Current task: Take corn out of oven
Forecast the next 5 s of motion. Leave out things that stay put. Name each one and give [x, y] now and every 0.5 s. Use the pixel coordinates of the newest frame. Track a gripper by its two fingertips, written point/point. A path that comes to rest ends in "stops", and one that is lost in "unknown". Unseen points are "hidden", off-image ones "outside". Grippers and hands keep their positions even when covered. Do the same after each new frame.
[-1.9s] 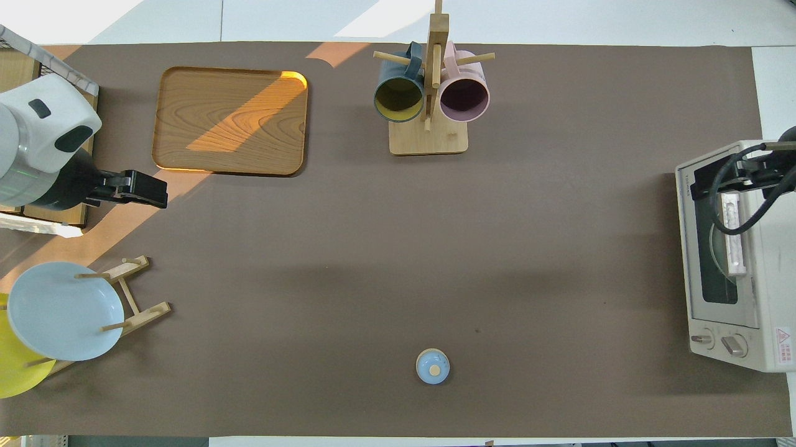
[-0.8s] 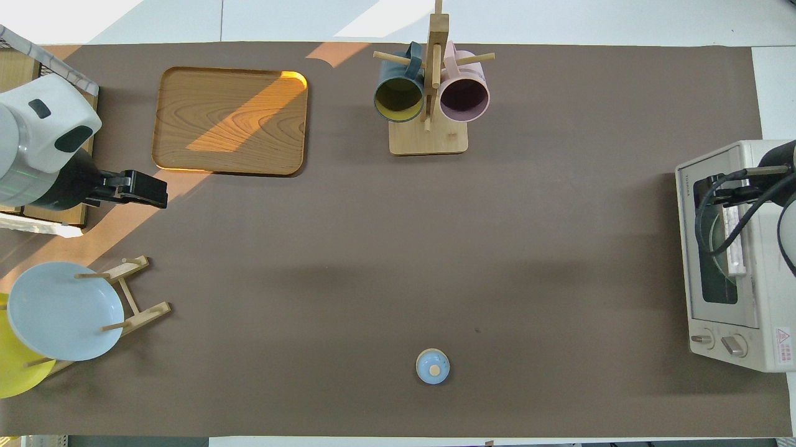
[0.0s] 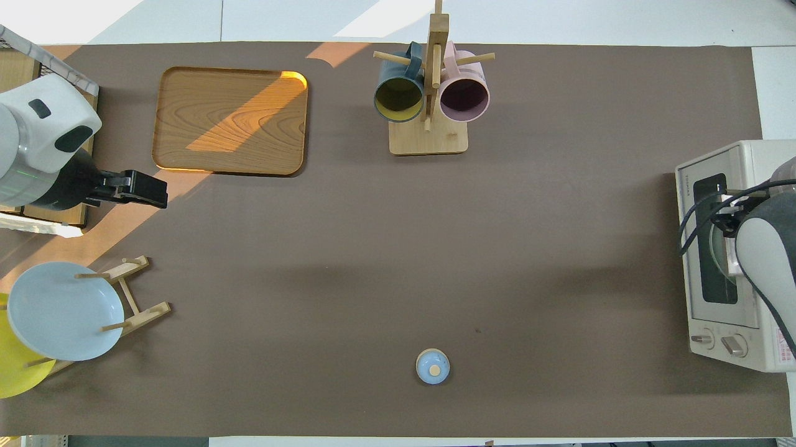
toaster oven door with glass window: [719, 238] [719, 238] [682, 238] [659, 241] [648, 243] stops
pale green plate: hidden hidden hidden hidden hidden hidden hidden [706, 248] [699, 244] [656, 231] [556, 234]
robot's right gripper: [729, 230]/[729, 230] [741, 235]/[740, 235] [673, 234]/[672, 234] [615, 233]/[614, 233] [597, 235]/[597, 235] [600, 232]/[600, 232] [674, 237]/[651, 231] [666, 238]/[641, 233] [655, 244]/[645, 243] [611, 238]/[609, 238] [520, 228]/[518, 229]

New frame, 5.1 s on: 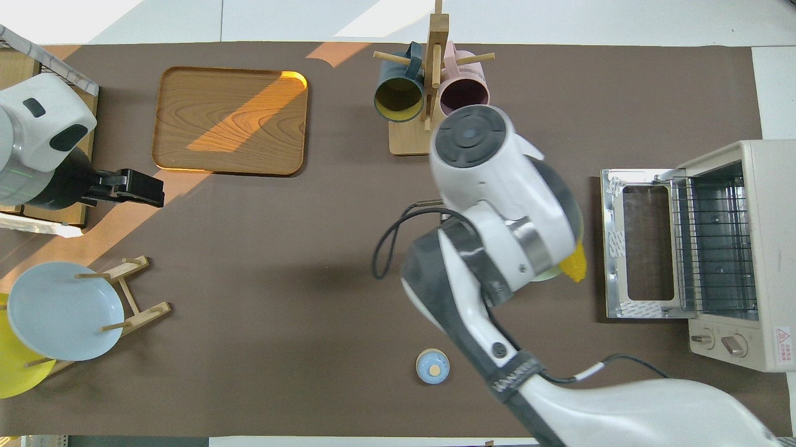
toaster oven door with glass window: [645, 243] [645, 243] [645, 243] [645, 243] [645, 243] [645, 243] [648, 243] [682, 238] [719, 238] stops
pale green plate: [535, 236] [448, 241] [443, 240] stops
yellow corn cob: [566, 237] [473, 244] [458, 245] [443, 243] [450, 241] [443, 241] [443, 241] [443, 241] [441, 239] [437, 236] [323, 176]
robot's left gripper: [154, 196]/[90, 195] [153, 195]/[89, 194] [153, 192]/[89, 192] [187, 191]/[125, 189] [321, 219]/[265, 221] [425, 244]/[376, 246] [471, 241]/[426, 245] [454, 224]/[411, 228] [454, 227]/[414, 231] [446, 224]/[422, 228] [326, 152]/[300, 157]
robot's right gripper: [488, 229]/[487, 229] [406, 234]/[405, 234] [412, 225]/[396, 222] [510, 189]/[494, 187] [562, 217]/[562, 217] [590, 233]/[589, 233] [598, 235]/[598, 235] [666, 227]/[666, 227] [714, 196]/[713, 196] [709, 193]/[672, 193] [728, 201]/[666, 201]

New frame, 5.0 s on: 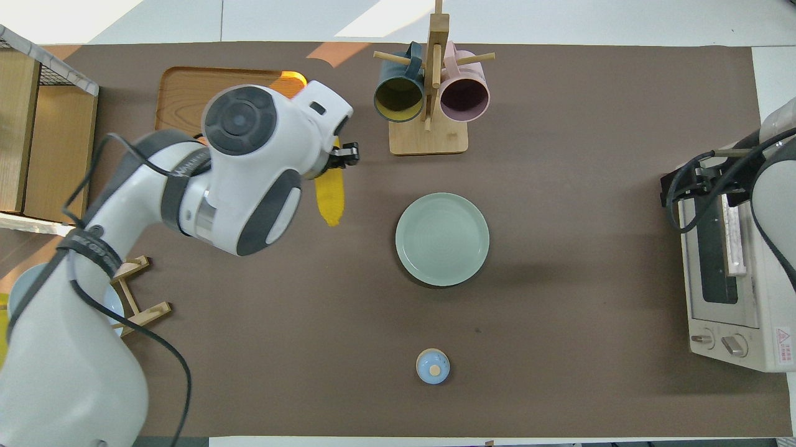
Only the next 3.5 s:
yellow corn cob: [330, 181] [259, 129] [228, 110] [238, 110] stops
robot's left gripper: [341, 161]/[315, 165] [248, 105]/[223, 108] [238, 97]/[214, 98] [244, 96]/[207, 96] [229, 87]/[182, 86] [182, 109]/[124, 107] [133, 167]/[61, 168] [146, 209]/[77, 210]
robot's right gripper: [728, 199]/[665, 199] [725, 217]/[662, 218] stops

